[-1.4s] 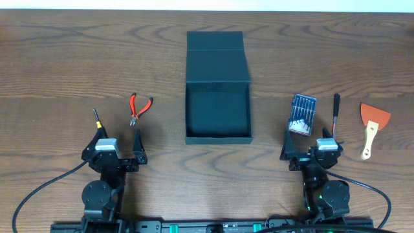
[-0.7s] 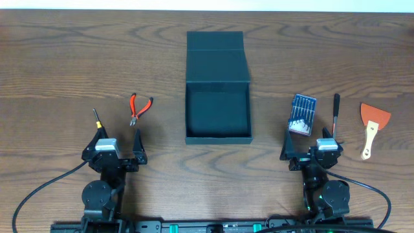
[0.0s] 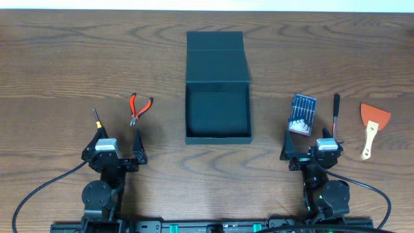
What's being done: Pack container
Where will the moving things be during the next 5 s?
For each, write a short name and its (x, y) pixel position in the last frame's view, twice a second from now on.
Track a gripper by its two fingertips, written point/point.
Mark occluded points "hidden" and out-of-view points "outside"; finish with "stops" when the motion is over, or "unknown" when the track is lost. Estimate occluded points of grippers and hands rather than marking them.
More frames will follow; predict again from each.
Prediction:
robot's left gripper: (102, 132)/(137, 131) (102, 132)/(137, 131) (98, 135)/(133, 131) (99, 120)/(135, 116) (99, 127)/(135, 123) stops
robot's right gripper: (287, 130)/(322, 128) (286, 130)/(321, 128) (296, 126)/(329, 130) (317, 99)/(350, 112) (314, 104)/(346, 116) (297, 98)/(328, 106) (289, 104)/(318, 112) (287, 105)/(315, 112) (283, 106)/(310, 115) (282, 107)/(309, 116) (286, 108)/(305, 114)

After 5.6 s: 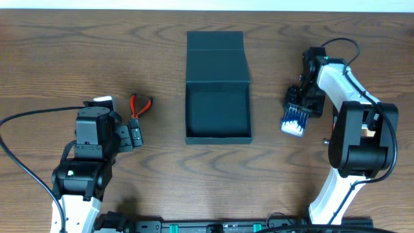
blue precision screwdriver set: (297, 115) (289, 80) (213, 85) (218, 96) (222, 116) (222, 122) stops
robot's right gripper: (287, 109)/(307, 115) (272, 75)/(294, 74) (205, 91)/(214, 69) (211, 103)/(216, 83) (215, 126)/(218, 108) (214, 132)/(220, 107) (208, 98)/(225, 74) (309, 59)/(343, 72) (327, 85)/(358, 102) (318, 110)/(346, 128) (320, 118)/(344, 140)

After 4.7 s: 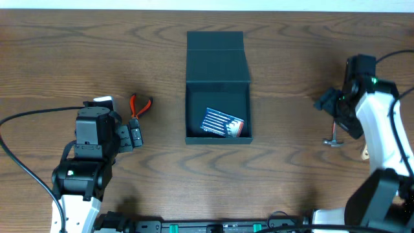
small black-handled hammer: (334, 120) (334, 120) (334, 120) (334, 120) (334, 120) (334, 120) (334, 120) (332, 119) (325, 118) (312, 112) (280, 91)
robot's right gripper: (324, 109)/(350, 130) (319, 122)/(341, 145) (325, 121)/(341, 148) (327, 125)/(341, 152) (324, 129)/(338, 156) (325, 130)/(337, 154) (326, 136)/(333, 150) (327, 140)/(331, 147) (328, 142)/(330, 145) (327, 142)/(329, 145) (321, 107)/(324, 110)

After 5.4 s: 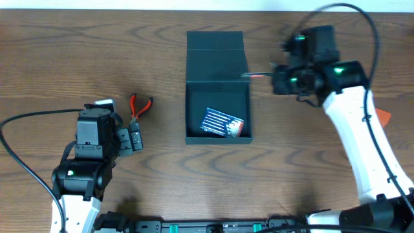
blue precision screwdriver set: (222, 123) (222, 123) (222, 123) (223, 123) (231, 123) stops
small black-handled hammer: (257, 76) (243, 85) (229, 95) (219, 104) (226, 112) stops
dark box with open lid: (218, 89) (218, 89) (218, 89) (219, 89) (225, 89) stops
robot's right gripper: (269, 81)/(273, 81) (245, 89)/(248, 88) (240, 96)/(243, 95) (241, 100)/(244, 99) (234, 104)/(252, 97) (240, 76)/(263, 70) (367, 60)/(400, 83) (375, 124)/(409, 153) (367, 134)/(400, 155) (360, 134)/(389, 152) (356, 132)/(384, 147)

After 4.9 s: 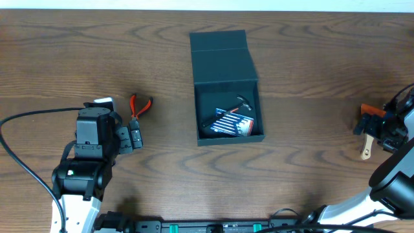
orange scraper with wooden handle: (373, 128) (373, 128) (373, 128) (373, 128) (373, 128) (372, 127) (370, 126) (356, 121) (292, 91) (238, 74) (227, 105)
robot's right gripper: (357, 133)/(386, 148) (357, 129)/(385, 143) (355, 130)/(382, 144) (352, 130)/(379, 144) (356, 132)/(374, 142) (359, 135)/(370, 141) (361, 136)/(366, 139) (355, 137)/(360, 140) (331, 82)/(337, 82) (247, 83)/(249, 78) (238, 111)/(239, 107)

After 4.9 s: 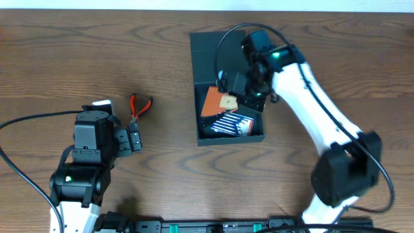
orange scraper with wooden handle: (228, 103) (224, 113) stops
robot's left gripper: (98, 131)/(134, 127) (98, 131)/(134, 127) (98, 132)/(134, 128) (84, 112)/(125, 109) (105, 82)/(137, 88) (111, 97)/(140, 101) (111, 96)/(139, 99) (112, 102)/(139, 104) (112, 110)/(140, 111) (115, 110)/(136, 111) (122, 111)/(130, 111)
robot's right gripper: (240, 107)/(241, 103) (233, 117)/(234, 112) (230, 126)/(238, 102) (233, 57)/(259, 36) (310, 40)/(348, 40) (334, 52)/(371, 58) (323, 74)/(356, 79) stops

